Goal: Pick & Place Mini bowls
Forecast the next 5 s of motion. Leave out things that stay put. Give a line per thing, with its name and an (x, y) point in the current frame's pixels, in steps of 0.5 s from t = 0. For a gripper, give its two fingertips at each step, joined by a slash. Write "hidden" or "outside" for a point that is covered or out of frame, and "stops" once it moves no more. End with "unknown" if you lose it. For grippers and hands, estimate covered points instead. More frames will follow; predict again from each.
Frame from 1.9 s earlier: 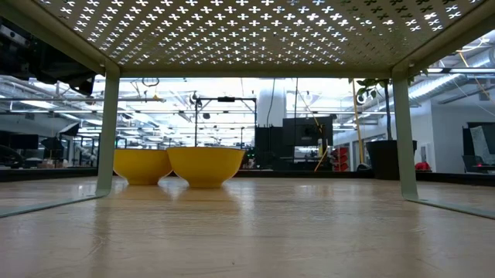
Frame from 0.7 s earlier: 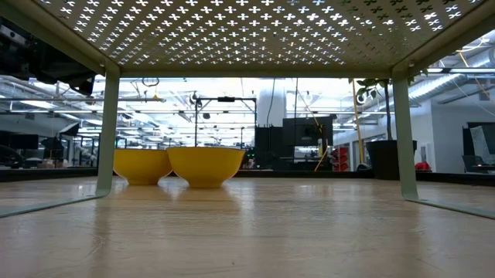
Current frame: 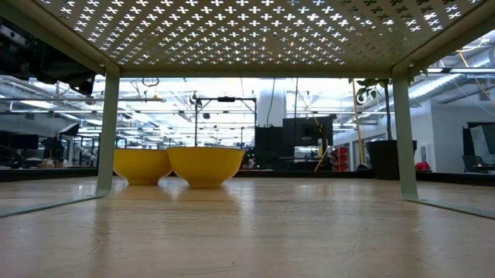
robot's left gripper: (114, 67)/(112, 65) (114, 67)/(112, 65) (114, 67)/(112, 65) (114, 67)/(112, 65) (114, 67)/(112, 65) (114, 67)/(112, 65) (114, 67)/(112, 65) (114, 67)/(112, 65) (114, 67)/(112, 65) (114, 67)/(112, 65) (116, 48)/(114, 47)
robot's right gripper: outside outside outside outside outside outside (353, 8)/(353, 8) (354, 58)/(354, 58) (360, 76)/(360, 76) (365, 85)/(365, 85) (366, 100)/(366, 100)

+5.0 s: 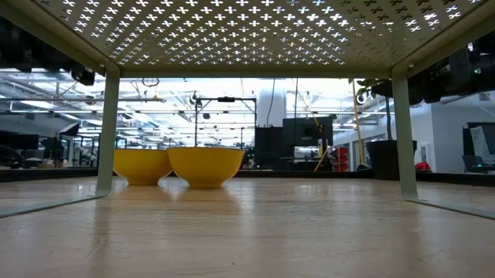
yellow mini bowl: (143, 166) (143, 166) (143, 166) (143, 166) (143, 166) (142, 166) (142, 166) (140, 160) (138, 154) (152, 115) (165, 76)
robot's left gripper: (116, 48)/(114, 47) (127, 65)/(127, 63) (131, 97)/(142, 87) (119, 141)/(135, 138) (113, 158)/(130, 157) (111, 163)/(128, 162) (117, 162)/(124, 162) (121, 161)/(123, 161) (125, 145)/(126, 145) (131, 117)/(132, 117) (161, 85)/(162, 84)

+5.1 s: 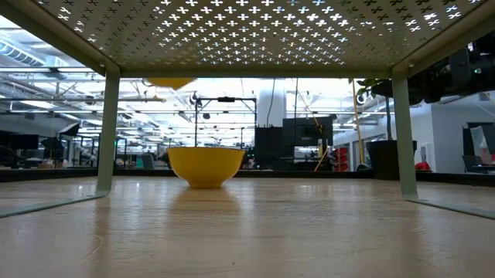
yellow mini bowl: (168, 68) (169, 29) hidden hidden hidden hidden hidden hidden hidden hidden hidden
robot's left gripper: (167, 77)/(167, 76) (184, 32)/(184, 31) (184, 1)/outside outside outside outside outside (177, 2)/(177, 1) (166, 12)/(167, 8) (165, 10)/outside (164, 12)/outside

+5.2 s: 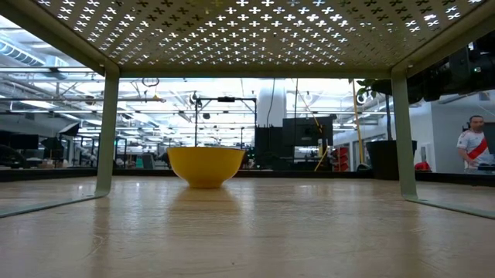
robot's left gripper: (165, 22)/(168, 12) (180, 50)/(183, 46) (176, 95)/(186, 93) (174, 137)/(185, 138) (187, 120)/(196, 119) (190, 134)/(199, 130) (193, 134)/(199, 132) (196, 139)/(202, 136) (183, 148)/(190, 144) (179, 158)/(187, 155) (180, 158)/(188, 155)

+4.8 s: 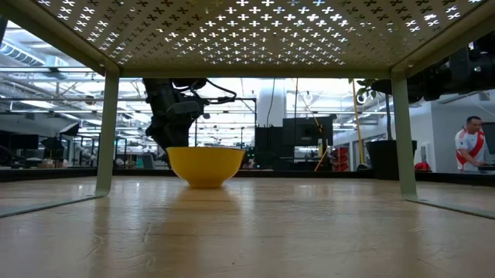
robot's left gripper: (179, 158)/(187, 155) (184, 157)/(191, 153) (184, 157)/(192, 153) (179, 167)/(188, 164) (183, 166)/(191, 164) (188, 161)/(197, 159) (184, 162)/(193, 160) stops

